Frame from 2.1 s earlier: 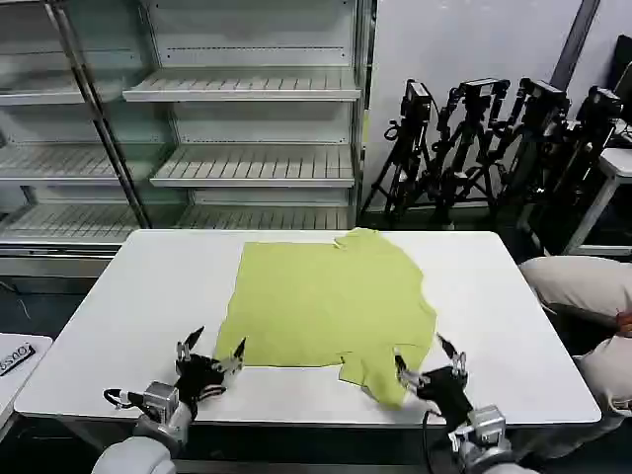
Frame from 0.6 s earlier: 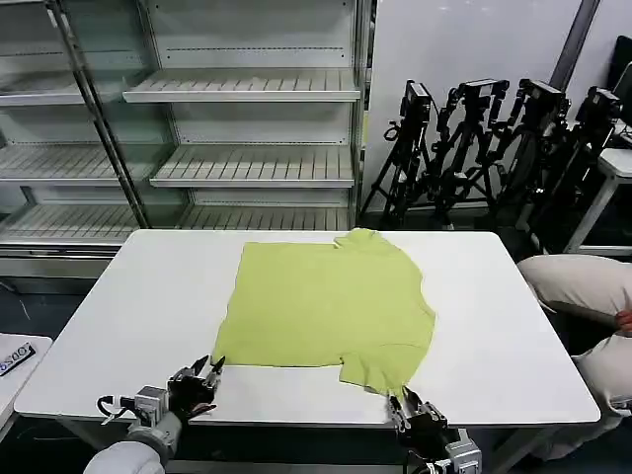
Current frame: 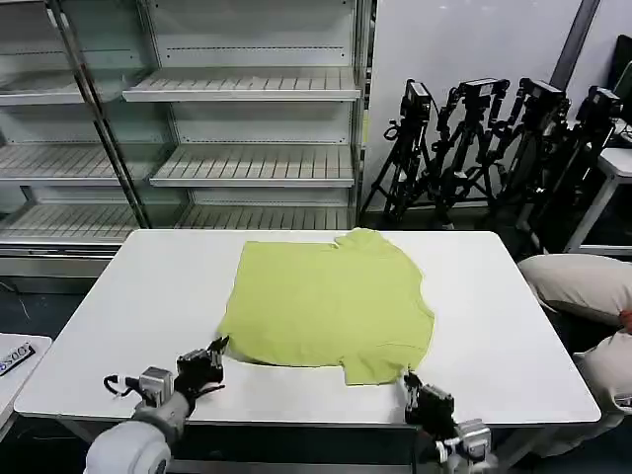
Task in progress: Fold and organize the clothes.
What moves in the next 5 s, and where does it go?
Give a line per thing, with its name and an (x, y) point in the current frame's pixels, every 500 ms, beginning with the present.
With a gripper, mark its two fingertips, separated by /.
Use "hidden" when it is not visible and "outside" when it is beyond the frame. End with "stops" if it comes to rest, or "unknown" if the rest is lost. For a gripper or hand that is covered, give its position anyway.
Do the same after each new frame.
lime green T-shirt: (332, 305) (333, 289) (328, 280) (327, 279) (327, 280) (329, 282) (330, 291) (326, 317) (325, 330) stops
robot's left gripper: (224, 341)/(224, 341) (234, 299)/(234, 299) (228, 288)/(228, 288) (213, 283)/(243, 286) (213, 293)/(243, 298) (231, 303)/(232, 303) (234, 312)/(234, 312) (218, 348)/(219, 348) (191, 361)/(228, 371) (209, 316)/(245, 325) (228, 276)/(259, 285)
robot's right gripper: (404, 363)/(404, 363) (398, 307)/(398, 307) (391, 281)/(391, 281) (377, 281)/(407, 273) (394, 301)/(421, 294) (409, 316)/(409, 316) (412, 323)/(412, 323) (419, 349)/(420, 349) (410, 364)/(446, 353) (395, 302)/(429, 294) (377, 263)/(406, 258)

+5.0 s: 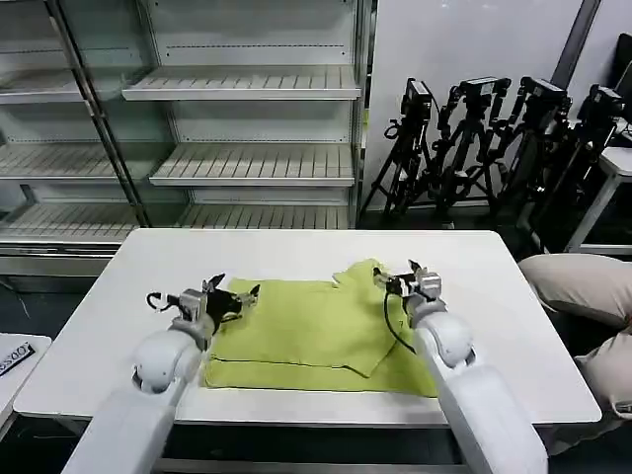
lime green T-shirt: (325, 332) (325, 332) (325, 332) (325, 332) (323, 333) (321, 338) (320, 346) (320, 350) stops
robot's left gripper: (228, 276)/(259, 285) (222, 270)/(250, 277) (230, 272)/(231, 272) (236, 279)/(236, 279) (234, 277)/(234, 277) (232, 284)/(232, 284) (220, 303)/(220, 303) (219, 316)/(219, 316) (203, 321)/(236, 330) (203, 320)/(236, 326) (225, 339)/(225, 339)
robot's right gripper: (377, 263)/(406, 258) (367, 258)/(394, 255) (375, 259)/(375, 259) (371, 262)/(371, 262) (372, 254)/(372, 254) (385, 272)/(385, 272) (391, 297)/(391, 297) (391, 313)/(391, 313) (378, 324)/(410, 315) (381, 325)/(413, 314) (383, 326)/(416, 314)

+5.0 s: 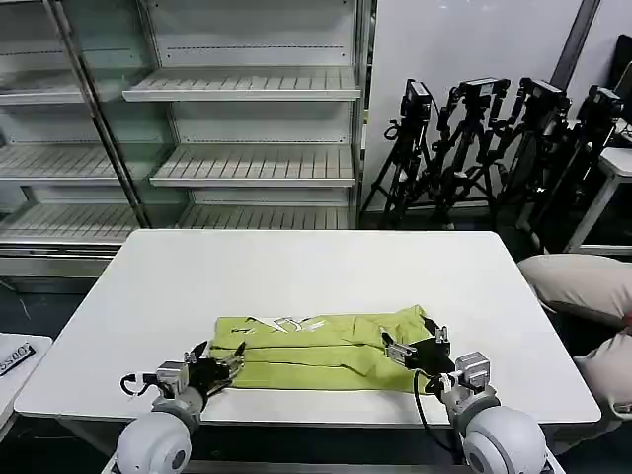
lime green T-shirt: (320, 352) (320, 352) (311, 352) (232, 342) (256, 343) (271, 344) (274, 346) (275, 348) (275, 348) (275, 348) (267, 345)
robot's left gripper: (225, 339)/(225, 339) (229, 343)/(229, 343) (225, 340)/(225, 340) (141, 304)/(141, 304) (197, 292)/(198, 292) (274, 307)/(275, 307) (280, 297)/(315, 313) (247, 289)/(283, 300) (211, 318)/(244, 322) (228, 330)/(229, 330) (234, 333)/(235, 333)
robot's right gripper: (383, 326)/(416, 314) (383, 327)/(416, 315) (385, 325)/(419, 313) (384, 323)/(418, 311) (393, 319)/(427, 308) (397, 316)/(431, 305) (400, 315)/(435, 305) (399, 314)/(433, 304) (400, 312)/(435, 301) stops

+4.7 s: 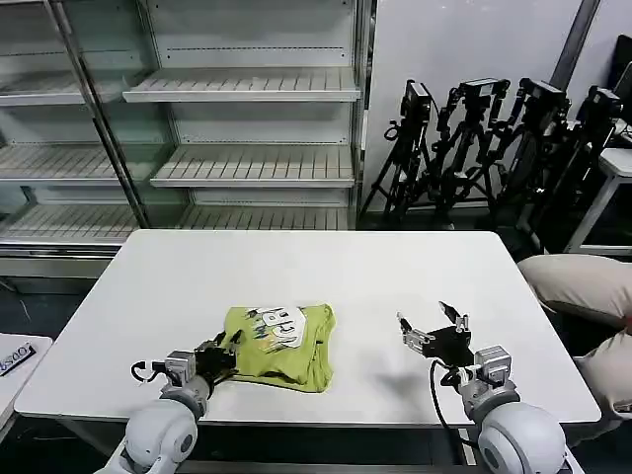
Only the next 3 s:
lime green T-shirt: (275, 348) (261, 343) (155, 325) (188, 328) (261, 327) (288, 331) (303, 337)
robot's left gripper: (232, 333)/(233, 333) (223, 329)/(223, 329) (115, 299)/(115, 299) (189, 297)/(189, 297) (285, 302)/(320, 314) (293, 273)/(329, 278) (194, 254)/(228, 263)
robot's right gripper: (401, 311)/(436, 301) (405, 309)/(440, 298) (400, 306)/(435, 295) (408, 306)/(443, 296) (418, 296)/(454, 286) (436, 274)/(473, 266) (428, 274)/(464, 266)

